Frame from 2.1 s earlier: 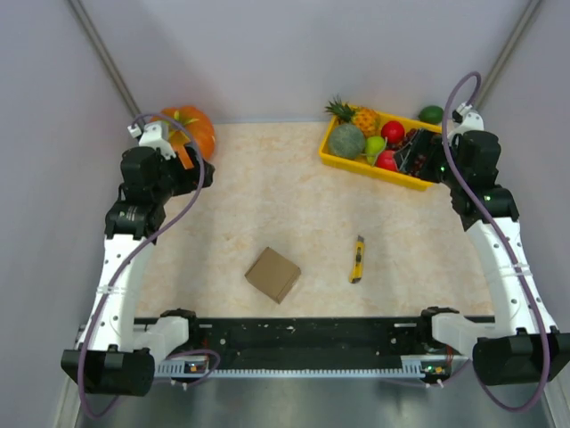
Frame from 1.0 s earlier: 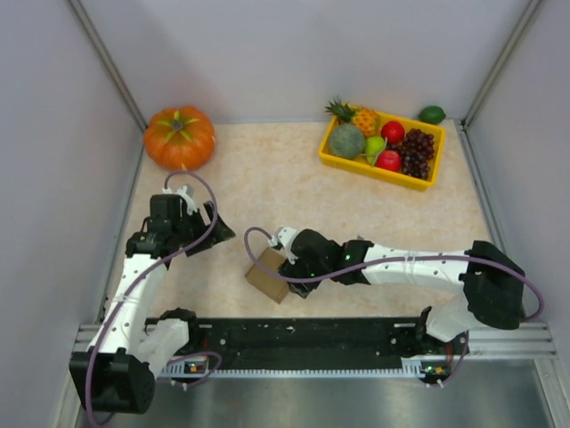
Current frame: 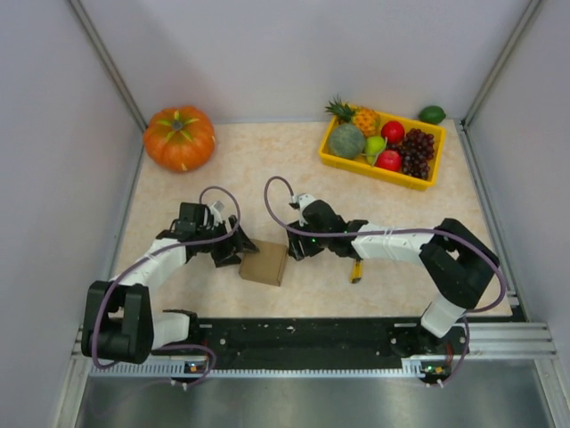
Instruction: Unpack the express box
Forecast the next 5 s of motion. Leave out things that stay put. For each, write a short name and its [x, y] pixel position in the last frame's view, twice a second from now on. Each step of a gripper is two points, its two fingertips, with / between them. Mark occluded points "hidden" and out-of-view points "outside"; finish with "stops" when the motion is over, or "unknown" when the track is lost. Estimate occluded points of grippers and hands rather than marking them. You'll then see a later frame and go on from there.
brown cardboard box: [264, 262] [273, 259] [280, 248] [281, 249] [282, 249] [285, 247] [287, 245] [286, 249] [278, 255] [273, 258] [273, 258]
robot's left gripper: [243, 260]/[258, 250] [255, 257]/[266, 249] [255, 225]/[271, 218] [241, 254]/[259, 246] [260, 258]/[270, 250] [267, 254]/[270, 251] [271, 252]/[274, 250] [266, 255]/[270, 253] [249, 255]/[256, 251] [237, 233]/[251, 228] [251, 247]/[268, 242]
robot's right gripper: [289, 252]/[303, 245] [296, 249]/[311, 244] [305, 238]/[322, 231] [304, 223]/[320, 219] [295, 231]/[309, 229] [297, 235]/[311, 233] [293, 232]/[305, 229] [281, 240]/[292, 237] [270, 249]/[280, 244] [270, 235]/[282, 230] [297, 234]/[311, 232]

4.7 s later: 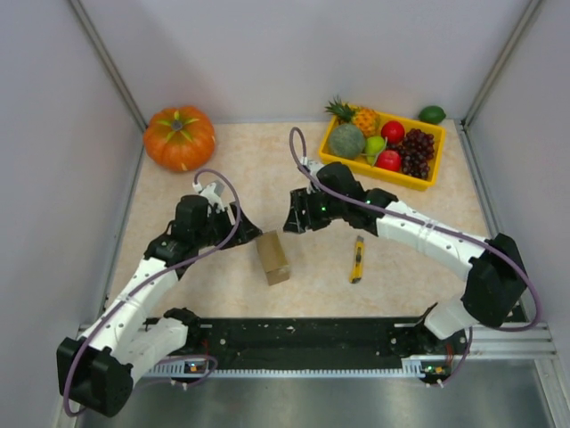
brown cardboard box: [273, 258] [273, 258] [265, 255] [254, 256] [251, 256] [255, 255] [269, 251] [273, 251] [273, 251] [276, 251] [283, 250]
robot's left gripper: [244, 237]/[261, 232] [255, 253]/[269, 249] [250, 255]/[257, 252] [221, 270]/[229, 266] [212, 263]/[226, 256] [233, 260]/[249, 253] [254, 252]/[266, 247] [247, 239]/[254, 236] [255, 279]/[258, 278] [266, 281]/[267, 281] [264, 265]/[266, 264]
robot's right gripper: [285, 228]/[298, 224] [294, 243]/[307, 241] [283, 249]/[295, 246] [282, 251]/[294, 247] [282, 250]/[294, 246] [279, 251]/[291, 245] [296, 232]/[310, 229] [288, 209]/[302, 206] [285, 215]/[297, 212] [286, 225]/[297, 222] [304, 247]/[315, 244]

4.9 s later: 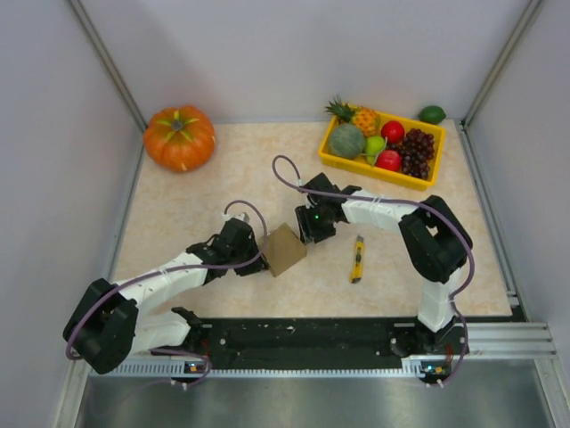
yellow utility knife: [357, 259] [357, 259] [357, 259] [357, 259] [357, 259] [357, 259] [357, 259] [357, 259] [358, 259] [357, 255] [332, 230]
robot's left gripper: [265, 268]/[267, 267] [256, 248]/[260, 246] [251, 251]/[255, 249] [267, 273]/[270, 272] [260, 245]/[264, 244] [258, 248]/[262, 247] [240, 239]/[249, 237] [231, 218]/[253, 213] [232, 219]/[256, 214] [232, 218]/[257, 213] [260, 212]/[277, 208]
robot's right gripper: [302, 244]/[313, 242] [305, 262]/[316, 258] [309, 226]/[322, 223] [299, 231]/[311, 228] [304, 254]/[317, 251] [300, 243]/[314, 240] [322, 238]/[336, 236] [354, 260]/[369, 261] [353, 264]/[365, 265] [358, 262]/[362, 262] [330, 235]/[334, 234]

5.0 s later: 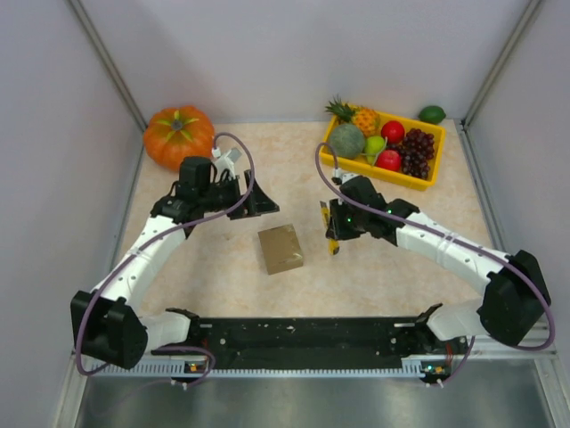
yellow utility knife: [330, 228] [303, 242] [302, 241] [302, 239] [300, 213] [296, 178] [292, 166] [296, 168] [297, 164] [300, 174] [300, 177]
robot's left gripper: [262, 212]/[278, 207] [282, 225]/[294, 219] [288, 234]/[293, 231] [292, 232]/[292, 232] [291, 206]/[291, 206] [276, 166]/[276, 166] [280, 167]/[280, 167] [280, 170]/[280, 170] [272, 166]/[277, 170] [286, 174]/[286, 176] [279, 175]/[280, 177]
robot's right gripper: [329, 234]/[333, 234] [305, 248]/[308, 245] [300, 251]/[302, 248] [301, 247]/[304, 244] [300, 213]/[326, 203] [306, 175]/[319, 170] [296, 170]/[298, 166] [292, 170]/[293, 170] [298, 163]/[299, 163] [289, 178]/[289, 178] [289, 179]/[289, 179]

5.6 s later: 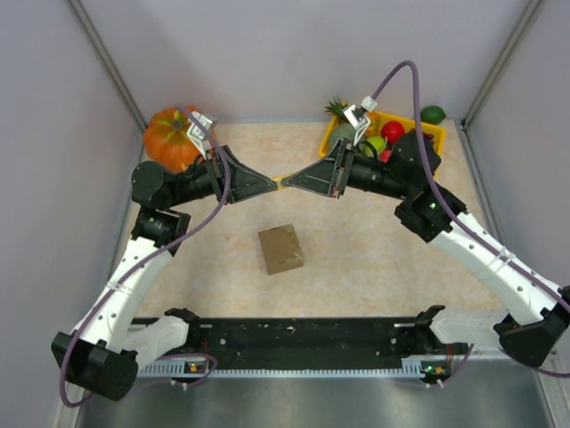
yellow utility knife: [299, 177] [299, 173] [300, 172] [299, 171] [299, 171] [299, 173] [301, 179] [316, 203] [320, 216] [314, 217] [309, 222]
robot's left gripper: [276, 182]/[276, 183] [276, 180]/[276, 180] [277, 178]/[277, 178] [276, 178]/[276, 178] [276, 178]/[276, 178] [277, 181]/[277, 181] [274, 180]/[276, 185] [243, 205]/[263, 196] [249, 248]/[269, 236] [258, 255]/[273, 244] [268, 250]/[271, 248]
robot's right gripper: [287, 178]/[288, 178] [285, 174]/[288, 171] [284, 177]/[286, 174] [284, 177]/[285, 176] [284, 177]/[285, 177] [282, 176]/[283, 176] [286, 175]/[286, 175] [315, 199]/[316, 198] [313, 216]/[314, 216] [306, 215]/[307, 215] [302, 223]/[303, 223]

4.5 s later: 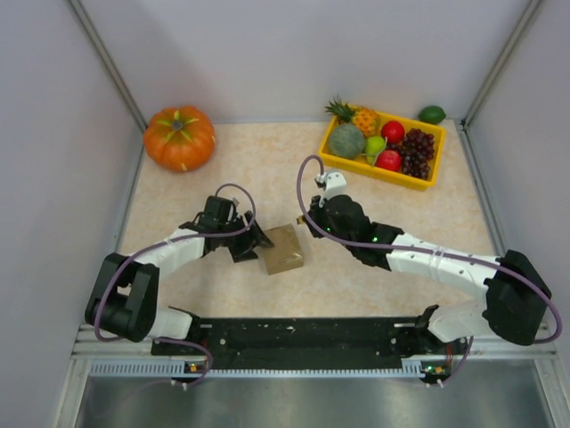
robot's left gripper: [259, 255]/[273, 245] [268, 250]/[271, 248] stops

